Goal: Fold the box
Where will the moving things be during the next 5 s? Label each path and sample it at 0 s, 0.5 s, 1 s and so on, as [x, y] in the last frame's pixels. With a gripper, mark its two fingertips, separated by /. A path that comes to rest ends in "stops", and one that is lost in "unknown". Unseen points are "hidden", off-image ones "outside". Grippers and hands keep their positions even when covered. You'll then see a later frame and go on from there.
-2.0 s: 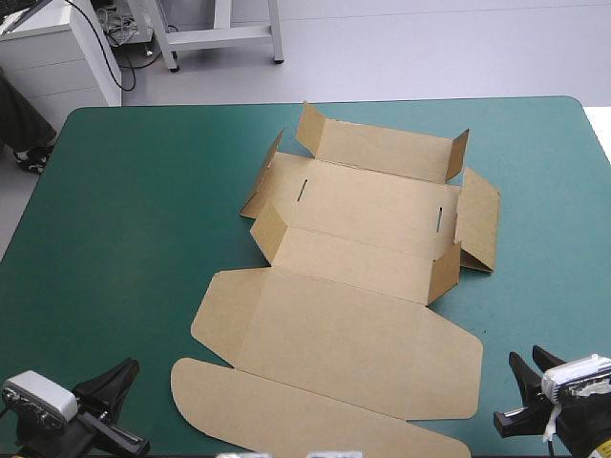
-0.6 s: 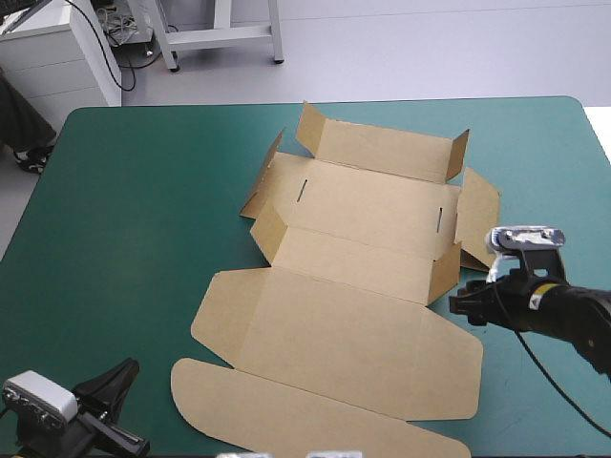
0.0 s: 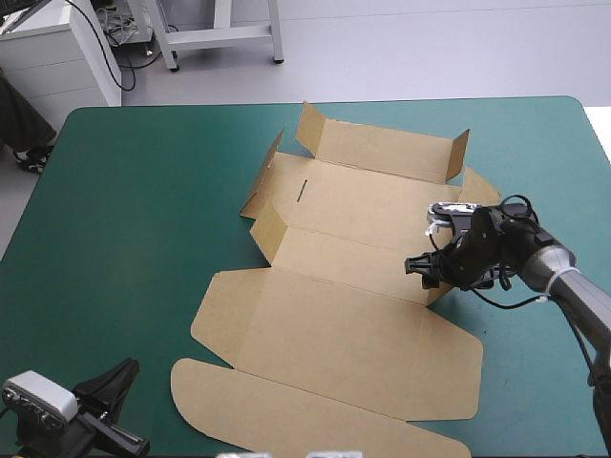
brown cardboard box: [347, 293] [351, 291] [370, 299] [377, 286] [346, 310] [322, 326] [309, 335] stops
right gripper: [435, 273]/[464, 271] [438, 268]/[444, 268] [436, 248]/[442, 246] [419, 200]/[424, 196] [368, 216]/[370, 211] [342, 233]/[343, 228] [326, 242]/[327, 235] [327, 240]/[329, 227] [356, 220]/[365, 202] [404, 187]/[425, 165] [479, 238]/[509, 218]

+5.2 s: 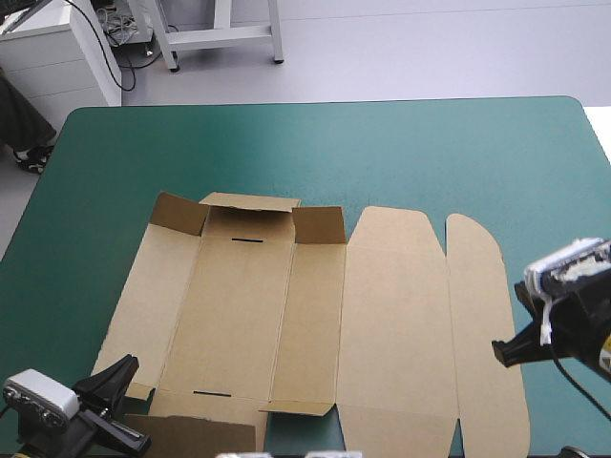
left gripper: [129, 355]/[136, 359] [129, 355]/[136, 359] [114, 348]/[158, 368] [117, 322]/[158, 339] [102, 281]/[144, 289] [101, 278]/[140, 284] [122, 269]/[160, 274] [112, 271]/[122, 298] [109, 285]/[114, 314] [115, 303]/[128, 321] [141, 314]/[152, 323]
right gripper: [518, 286]/[551, 270] [507, 359]/[516, 357] [498, 364]/[506, 361] [496, 365]/[503, 362] [491, 369]/[498, 365] stops

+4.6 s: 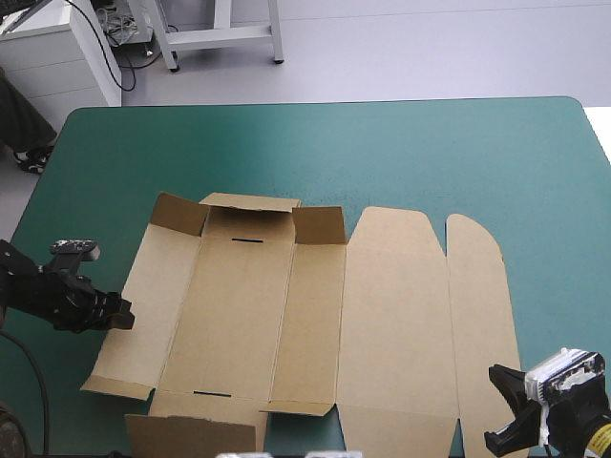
brown cardboard box: [309, 333] [311, 333] [316, 333] [320, 319] [341, 301] [318, 301] [303, 308] [302, 315] stops
left gripper: [116, 307]/[132, 323] [148, 316]/[158, 323] [163, 319]/[169, 323] [166, 289]/[172, 293] [203, 222]/[209, 225] [253, 184]/[255, 189] [265, 187]/[266, 192] [262, 200]/[263, 205] [262, 204]/[263, 210] [263, 208]/[264, 214] [264, 211]/[265, 217]
right gripper: [490, 369]/[497, 365] [490, 368]/[497, 364] [490, 367]/[497, 363] [490, 366]/[496, 363] [490, 366]/[496, 363] [490, 366]/[496, 363] [489, 366]/[496, 363] [488, 366]/[496, 363] [487, 354]/[502, 349] [485, 339]/[509, 333] [484, 325]/[517, 317]

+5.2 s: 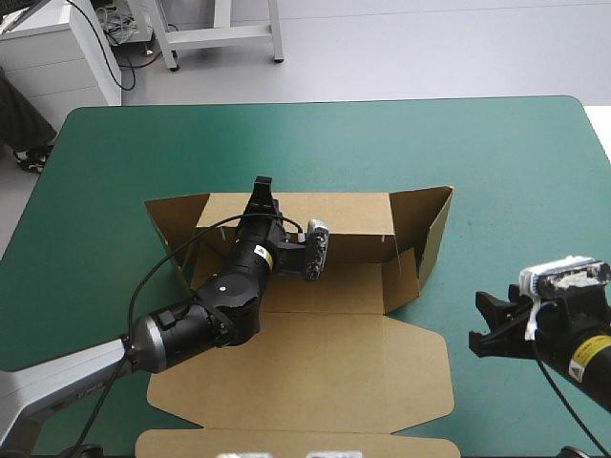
right gripper: [477, 295]/[512, 287] [442, 207]/[476, 202] [433, 144]/[461, 141] [419, 154]/[443, 147] [412, 162]/[433, 153] [414, 170]/[433, 159] [416, 179]/[434, 167] [422, 209]/[439, 200] [418, 243]/[432, 233] [401, 252]/[417, 241] [383, 256]/[401, 246]

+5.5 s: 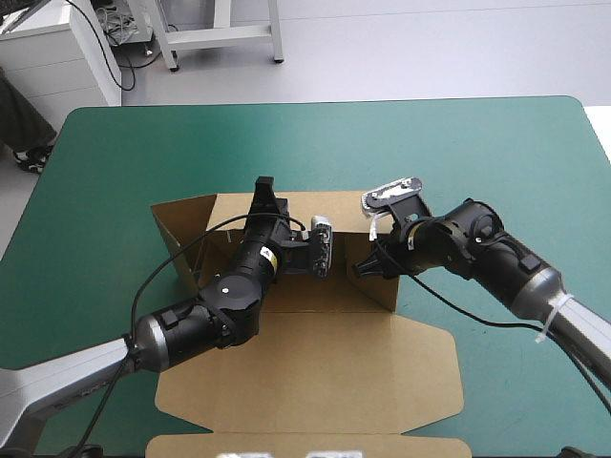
brown cardboard box: [298, 323] [288, 325] [289, 325] [291, 323] [293, 321] [296, 321] [303, 326] [319, 325] [340, 316] [359, 310] [375, 307]
left gripper: [269, 210]/[270, 216] [267, 210]/[268, 216] [269, 210]/[270, 216] [270, 208]/[271, 213] [270, 205]/[271, 211] [268, 205]/[269, 211] [274, 216]/[276, 223] [278, 205]/[282, 240] [276, 177]/[284, 257] [226, 156]/[252, 236] [117, 150]/[176, 168]
right gripper: [366, 260]/[387, 250] [359, 275]/[383, 265] [363, 266]/[392, 257] [368, 264]/[395, 256] [373, 262]/[398, 255] [379, 257]/[396, 252] [376, 250]/[388, 247] [386, 240]/[397, 237] [408, 228]/[418, 225] [425, 214]/[435, 212] [436, 198]/[446, 197]

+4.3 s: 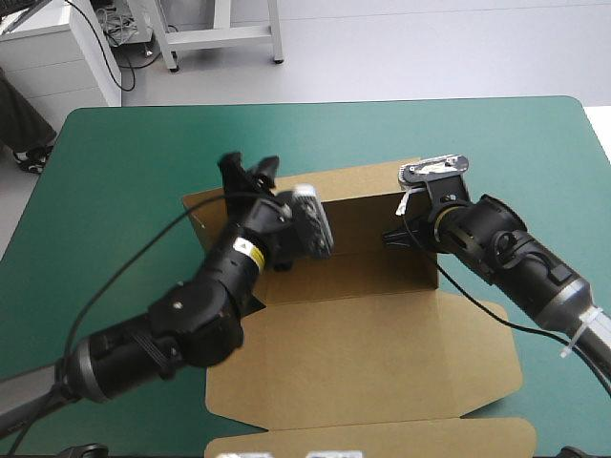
brown cardboard box: [352, 311] [369, 308] [377, 310] [378, 313] [378, 313] [377, 314] [377, 315] [387, 301] [405, 272] [408, 260] [404, 260]
left gripper: [274, 160]/[284, 267] [160, 149]/[207, 193] [119, 228]/[152, 239] [109, 317]/[117, 321] [103, 325]/[111, 328] [97, 333]/[105, 336] [97, 333]/[105, 336] [97, 333]/[105, 336] [95, 333]/[108, 337] [88, 327]/[124, 340] [89, 292]/[140, 306]
right gripper: [420, 220]/[431, 219] [432, 205]/[442, 203] [428, 198]/[438, 197] [420, 196]/[433, 194] [418, 191]/[438, 187] [417, 186]/[442, 182] [420, 196]/[436, 194] [438, 188]/[450, 185] [473, 161]/[485, 159] [487, 152]/[500, 149] [484, 153]/[497, 150]

